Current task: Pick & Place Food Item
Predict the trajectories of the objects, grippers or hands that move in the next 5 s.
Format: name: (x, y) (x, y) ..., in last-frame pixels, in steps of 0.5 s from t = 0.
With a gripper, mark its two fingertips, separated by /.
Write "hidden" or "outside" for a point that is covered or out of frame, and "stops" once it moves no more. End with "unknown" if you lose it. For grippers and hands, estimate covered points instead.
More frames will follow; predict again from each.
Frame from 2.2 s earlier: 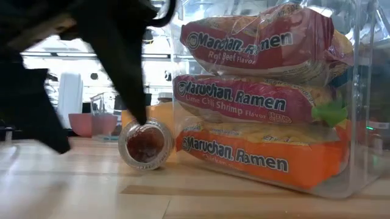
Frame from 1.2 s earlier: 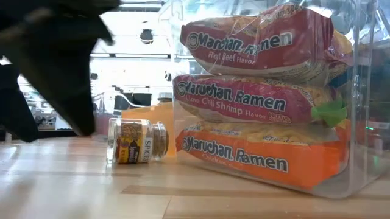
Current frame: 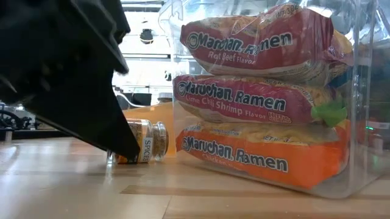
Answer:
small glass spice jar: (137, 141) (129, 138) hidden hidden hidden hidden hidden hidden hidden hidden hidden
robot's left gripper: (115, 145)/(138, 148) (119, 148)/(132, 150) (108, 1)/outside outside outside outside outside outside outside outside outside

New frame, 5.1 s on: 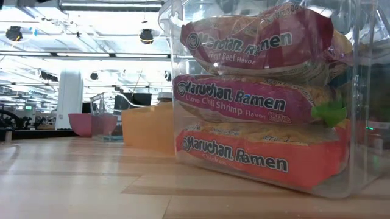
small glass spice jar: hidden hidden hidden hidden (159, 83) (161, 97) (167, 112) hidden hidden hidden hidden
robot's left gripper: outside outside outside (105, 3)/(105, 3) (106, 5)/(106, 5) (105, 4)/(104, 4) (104, 4)/(104, 4) stops
robot's right gripper: outside outside outside (142, 22)/(151, 38) (148, 63)/(158, 73) (153, 91)/(165, 99) (158, 98)/(169, 104) (160, 115)/(172, 120) (161, 117)/(172, 121) (163, 118)/(176, 122) (158, 115)/(173, 121)

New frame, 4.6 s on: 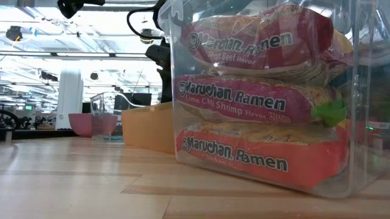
robot's left gripper: (104, 3)/(104, 3) (103, 1)/(103, 1) (102, 0)/(102, 0) (102, 0)/(102, 0) outside outside outside (100, 20)/(100, 20) (97, 47)/(97, 46) (95, 49)/(95, 49) (99, 50)/(99, 49)
robot's right gripper: (163, 118)/(176, 122) (158, 115)/(173, 121) (156, 112)/(171, 120) (172, 58)/(186, 68) (235, 23)/(235, 23) outside (275, 5)/(275, 5) outside stops

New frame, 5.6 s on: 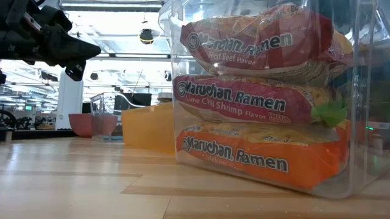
robot's right gripper: (267, 13)/(267, 13) (282, 41)/(282, 41) (305, 52)/(305, 52) (308, 53)/(308, 53) stops

